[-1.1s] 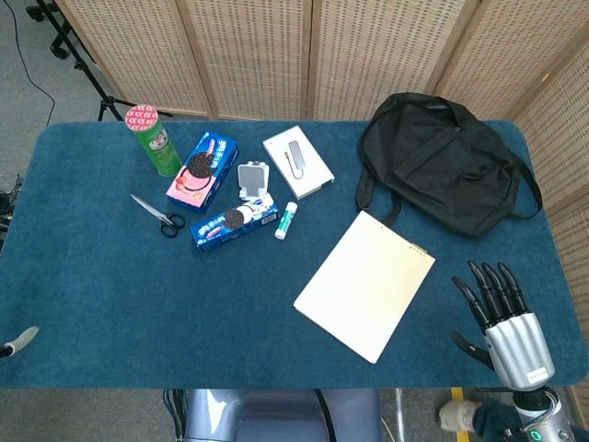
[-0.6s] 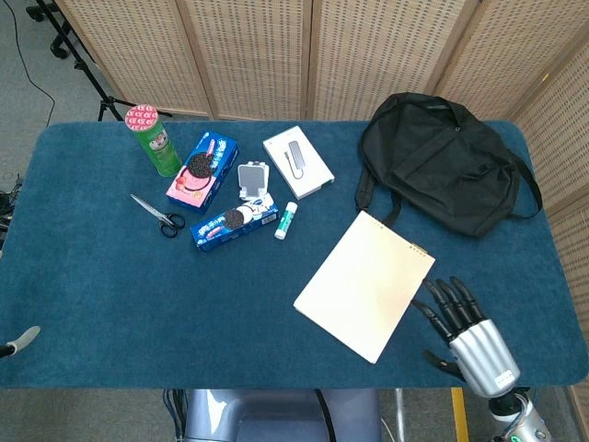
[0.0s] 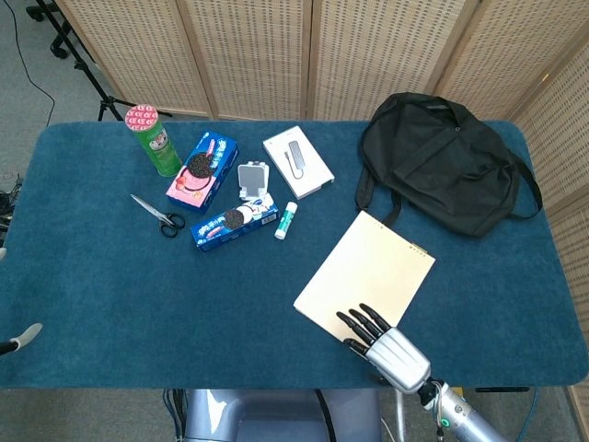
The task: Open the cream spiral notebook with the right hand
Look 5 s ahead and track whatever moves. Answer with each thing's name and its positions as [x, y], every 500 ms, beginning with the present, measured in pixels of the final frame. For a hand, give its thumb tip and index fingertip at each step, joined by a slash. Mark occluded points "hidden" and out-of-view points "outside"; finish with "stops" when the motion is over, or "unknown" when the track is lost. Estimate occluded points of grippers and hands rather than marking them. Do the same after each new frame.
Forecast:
cream spiral notebook: [365, 285] [365, 285] [365, 285] [365, 282] [364, 279] [364, 279] [362, 281] [360, 285] [358, 291] [355, 298] [355, 282]
right robot hand: [372, 376]/[344, 342] [368, 367]/[342, 336] [371, 363]/[348, 334] [371, 359]/[352, 333] [371, 352]/[355, 333] [370, 349]/[358, 336] [367, 349]/[358, 340] [362, 351]/[354, 344] [355, 353]/[347, 348] [348, 353]/[340, 351] [384, 284]/[380, 274]

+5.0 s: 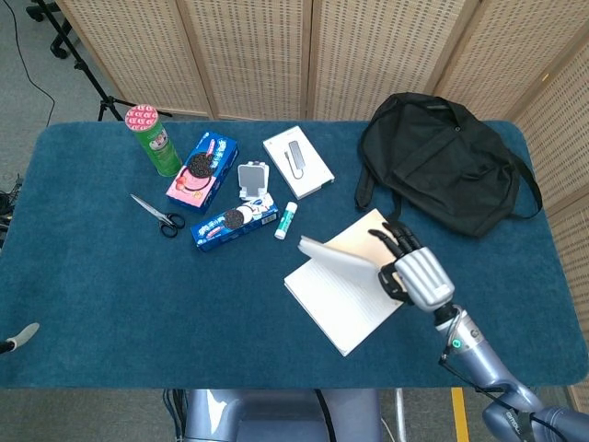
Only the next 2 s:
cream spiral notebook: [355, 282] [381, 254] [401, 249] stops
right robot hand: [384, 284]/[380, 274] [469, 229]/[470, 215] [507, 220]/[528, 190] [491, 231]/[534, 171] [473, 259]/[505, 190]

